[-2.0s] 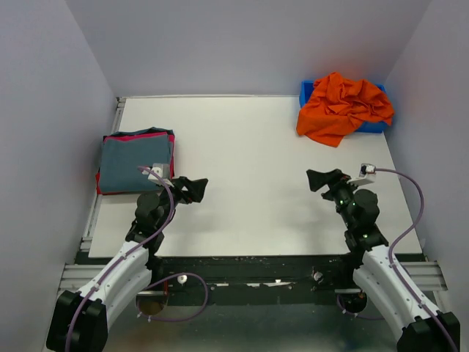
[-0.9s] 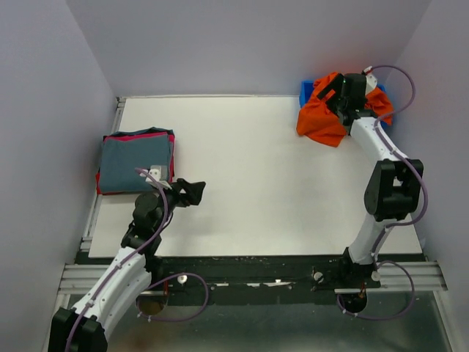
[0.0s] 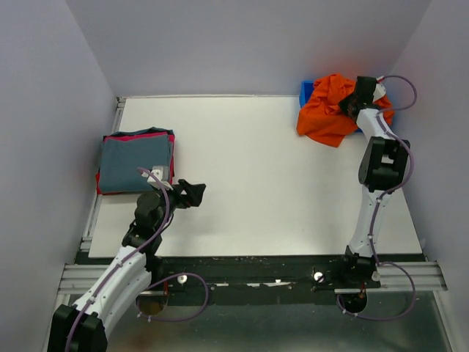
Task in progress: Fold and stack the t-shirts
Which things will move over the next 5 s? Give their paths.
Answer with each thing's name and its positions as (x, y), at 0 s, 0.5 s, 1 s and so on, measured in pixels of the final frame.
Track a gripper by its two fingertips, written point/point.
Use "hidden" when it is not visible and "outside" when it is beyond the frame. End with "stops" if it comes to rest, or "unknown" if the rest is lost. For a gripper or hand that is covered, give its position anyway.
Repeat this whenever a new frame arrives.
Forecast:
orange t-shirt: (341, 109) (332, 107) (287, 122) (256, 180) (256, 180) (257, 180) (257, 180) (259, 175) (261, 122) (258, 137) (261, 130)
robot's left gripper: (186, 183)/(204, 184) (186, 183)/(204, 184) (186, 182)/(205, 183) (194, 184)/(211, 184) (198, 171)/(214, 167) (207, 172)/(216, 170) (210, 172)/(212, 171) (208, 149)/(208, 149) (196, 91)/(196, 91) (183, 112)/(183, 112) (140, 81)/(140, 81)
robot's right gripper: (340, 106)/(340, 106) (334, 75)/(334, 75) (312, 69)/(319, 70) (300, 154)/(312, 158) (296, 170)/(308, 173) (305, 190)/(307, 191) (307, 185)/(307, 185) (315, 151)/(315, 151) (340, 90)/(340, 90) (341, 135)/(341, 135) (392, 96)/(392, 96)

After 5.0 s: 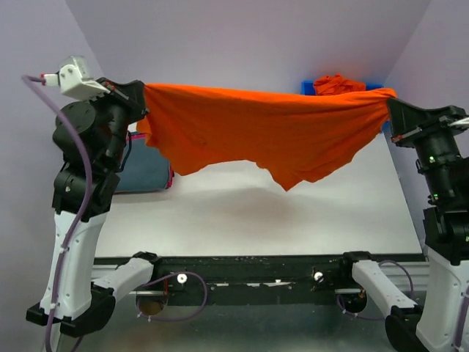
orange t-shirt: (261, 130) (261, 122) (261, 115) (266, 109) (260, 160) (264, 175) (262, 161) stops
robot's left gripper: (141, 81)/(141, 81) (155, 107)/(155, 107) (175, 67)/(175, 67) (158, 88)/(158, 88) (163, 83)/(163, 83) (203, 116)/(221, 108) (178, 129)/(198, 118) (170, 179)/(186, 167) (173, 182)/(189, 169) (175, 179)/(191, 167) (177, 182)/(189, 171)
robot's right gripper: (392, 97)/(392, 97) (371, 115)/(371, 115) (354, 72)/(354, 72) (367, 91)/(367, 91) (377, 90)/(377, 90) (323, 102)/(339, 114) (339, 154)/(352, 166) (328, 202)/(336, 210) (315, 228)/(324, 234) (318, 239)/(320, 241) (318, 229)/(318, 229)

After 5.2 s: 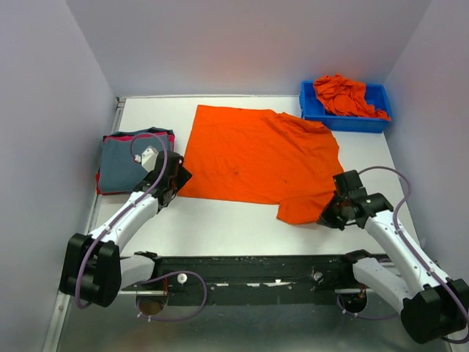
orange t-shirt: (262, 161) (262, 160) (262, 160) (262, 160) (263, 157) (264, 152) (264, 148) (264, 145) stops
robot's left gripper: (176, 184)/(187, 173) (173, 196)/(182, 185) (178, 195)/(181, 192) (179, 192)/(179, 192) (180, 190)/(180, 190) (184, 175)/(184, 175) (184, 161)/(184, 161) (184, 151)/(184, 151) (187, 147)/(187, 147) (190, 139)/(190, 139) (183, 144)/(188, 133)
robot's right gripper: (319, 222)/(319, 222) (322, 217)/(322, 217) (322, 215)/(322, 215) (325, 213)/(325, 213) (327, 190)/(327, 190) (330, 159)/(330, 159) (329, 143)/(329, 143) (327, 130)/(327, 130) (328, 123)/(328, 123) (326, 123)/(326, 123) (322, 142)/(332, 149)

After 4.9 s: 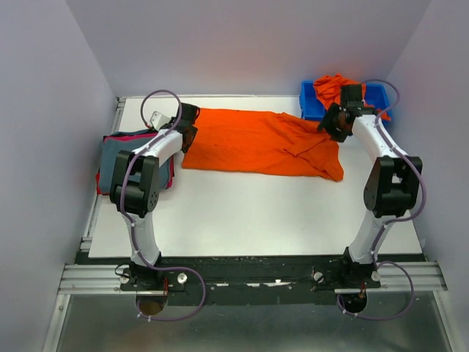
orange t-shirt: (263, 143) (263, 143) (263, 143) (263, 143) (261, 143) (261, 145) (260, 146) (259, 146) (259, 147) (260, 147) (261, 156)
robot's left gripper: (185, 143)/(189, 134) (179, 156)/(186, 145) (184, 170)/(191, 160) (187, 166)/(187, 166) (183, 164)/(183, 164) (177, 163)/(177, 163) (177, 162)/(177, 162) (176, 162)/(176, 162) (174, 159)/(174, 159) (171, 152)/(171, 152) (172, 179)/(172, 179)
robot's right gripper: (319, 132)/(331, 139) (333, 164)/(340, 169) (332, 167)/(339, 173) (331, 166)/(337, 172) (324, 174)/(331, 181) (339, 174)/(346, 183) (329, 177)/(335, 185) (330, 178)/(333, 182) (338, 169)/(338, 169) (347, 165)/(347, 165) (340, 197)/(340, 197)

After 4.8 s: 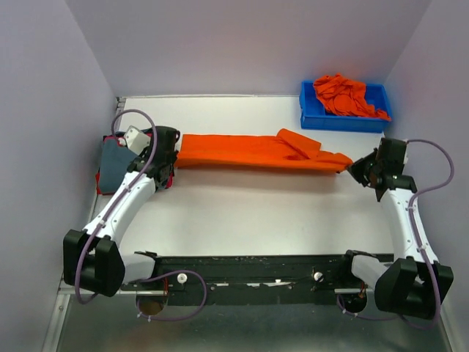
orange t-shirt: (261, 152) (260, 161) (259, 164) (259, 180) (258, 188) stops
robot's left gripper: (167, 156)/(167, 156) (173, 161)/(173, 161) (169, 186)/(169, 186) (163, 206)/(163, 206) (151, 209)/(167, 193) (163, 163)/(180, 153) (176, 140)/(193, 132) (182, 137)/(197, 130) stops
robot's right gripper: (349, 168)/(349, 168) (340, 174)/(340, 174) (344, 186)/(344, 186) (343, 213)/(343, 213) (338, 191)/(347, 201) (332, 155)/(339, 160) (316, 132)/(324, 135) (308, 129)/(317, 132) (309, 139)/(313, 140) (306, 139)/(316, 142) (308, 134)/(314, 136)

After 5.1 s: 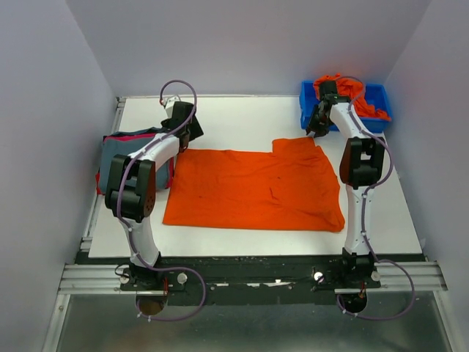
robot's left gripper: (180, 138)/(195, 131) (179, 139)/(195, 132) (179, 137)/(193, 131) (178, 137)/(193, 131) (178, 141)/(192, 135) (176, 147)/(188, 142) (177, 149)/(182, 146) (179, 147)/(179, 147) (179, 146)/(179, 146) (178, 145)/(178, 145) (177, 143)/(177, 143)
robot's right gripper: (308, 135)/(314, 137) (309, 137)/(313, 139) (304, 137)/(304, 137) (311, 130)/(311, 130) (308, 123)/(317, 126) (307, 126)/(316, 128) (305, 130)/(315, 133) (304, 131)/(314, 134) (305, 132)/(312, 134) (308, 138)/(308, 138) (314, 126)/(314, 126)

